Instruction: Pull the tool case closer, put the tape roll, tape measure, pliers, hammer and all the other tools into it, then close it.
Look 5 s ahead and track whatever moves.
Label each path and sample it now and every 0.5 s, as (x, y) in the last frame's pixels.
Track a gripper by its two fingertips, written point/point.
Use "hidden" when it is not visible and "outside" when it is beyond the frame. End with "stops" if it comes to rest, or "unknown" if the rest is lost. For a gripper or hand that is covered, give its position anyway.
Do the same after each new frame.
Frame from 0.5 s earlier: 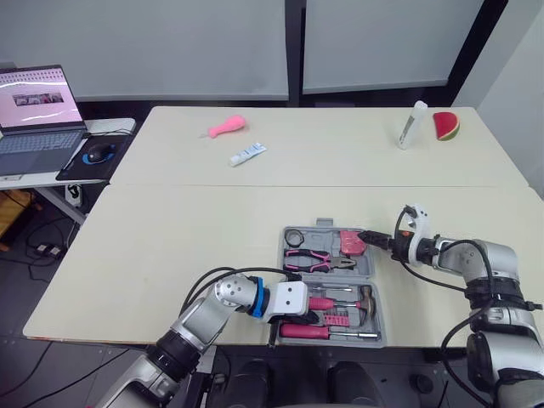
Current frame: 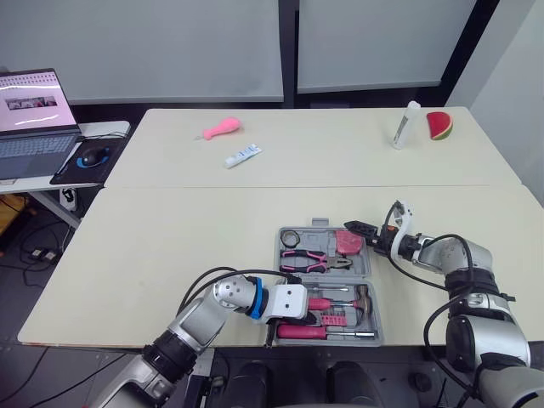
grey plastic tool case: (328, 286) (326, 284) (325, 281) (332, 299) (332, 310) (330, 310) (335, 310) stops
left gripper: (316, 319)/(316, 322) (310, 316)/(309, 319) (303, 313)/(303, 316) (239, 326)/(238, 329) (247, 315)/(246, 319) (270, 310)/(270, 314) (280, 307)/(280, 309) (280, 303)/(280, 306) (283, 299)/(283, 302) (256, 272)/(259, 284) (221, 240)/(228, 262)
right gripper: (343, 224)/(345, 226) (346, 216)/(348, 219) (348, 208)/(350, 212) (366, 235)/(366, 242) (394, 269)/(382, 283) (395, 304)/(394, 313) (384, 311)/(383, 315) (384, 311)/(383, 315) (386, 310)/(385, 315) (408, 288)/(405, 297) (434, 259)/(428, 275)

